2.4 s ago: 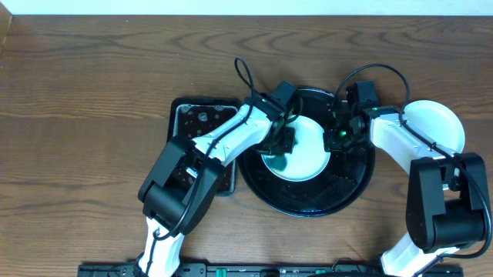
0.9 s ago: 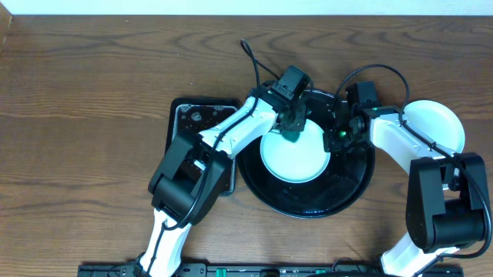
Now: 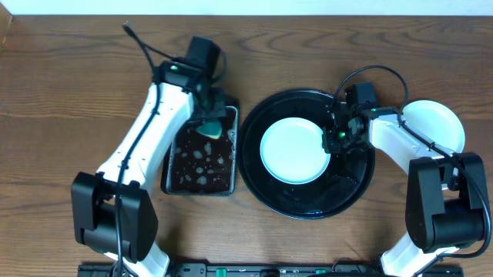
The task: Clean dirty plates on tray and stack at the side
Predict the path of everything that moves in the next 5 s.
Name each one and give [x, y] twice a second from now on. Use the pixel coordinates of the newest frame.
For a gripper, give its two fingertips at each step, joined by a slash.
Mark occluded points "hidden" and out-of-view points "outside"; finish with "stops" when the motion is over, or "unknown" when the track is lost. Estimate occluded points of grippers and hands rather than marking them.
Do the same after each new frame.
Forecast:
pale green plate: [295, 151] [301, 143] [317, 124] [316, 117] [319, 112] [325, 109] [330, 107] [370, 109] [418, 126] [429, 131] [431, 132]
green and yellow sponge: [210, 128] [197, 145] [197, 155] [198, 155] [198, 155] [198, 155] [198, 155] [198, 155] [198, 155] [199, 153] [200, 150]
robot's left gripper: [206, 116]/[208, 115] [194, 140]/[196, 140] [194, 144]/[197, 144] [195, 144]/[197, 144] [195, 144]/[197, 144] [195, 144]/[197, 144] [195, 144]/[197, 144] [195, 144]/[197, 144] [195, 144]/[197, 144] [185, 146]/[207, 142] [180, 126]/[209, 122]
robot's right gripper: [325, 145]/[326, 145] [325, 144]/[325, 144] [352, 118]/[352, 118] [359, 106]/[359, 106] [344, 95]/[344, 95] [353, 93]/[353, 93] [353, 92]/[353, 92] [406, 122]/[406, 122] [446, 153]/[446, 153] [443, 137]/[456, 172] [365, 118]/[392, 130]

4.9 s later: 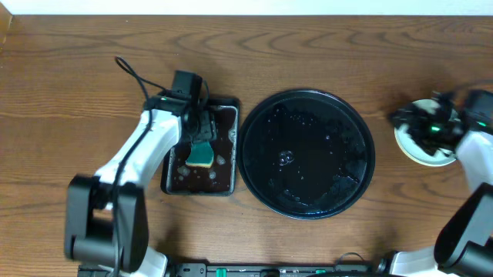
robot's left gripper: [182, 134]/[209, 130] [168, 151]/[199, 147] [159, 164]/[190, 159] [153, 166]/[186, 161] [153, 166]/[187, 161] [153, 166]/[187, 161] [153, 166]/[187, 161] [153, 166]/[187, 161] [153, 166]/[187, 161] [147, 170]/[182, 164] [139, 161]/[171, 156]
robot's right gripper: [382, 116]/[406, 133] [343, 136]/[378, 138] [354, 157]/[394, 156] [356, 180]/[396, 179] [358, 183]/[400, 181] [364, 158]/[409, 153] [354, 161]/[397, 154] stops

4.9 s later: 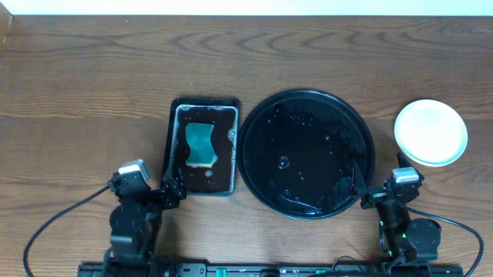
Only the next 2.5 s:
robot's left gripper: [141, 168]/[172, 161] [136, 155]/[171, 153] [141, 158]/[176, 157] stops

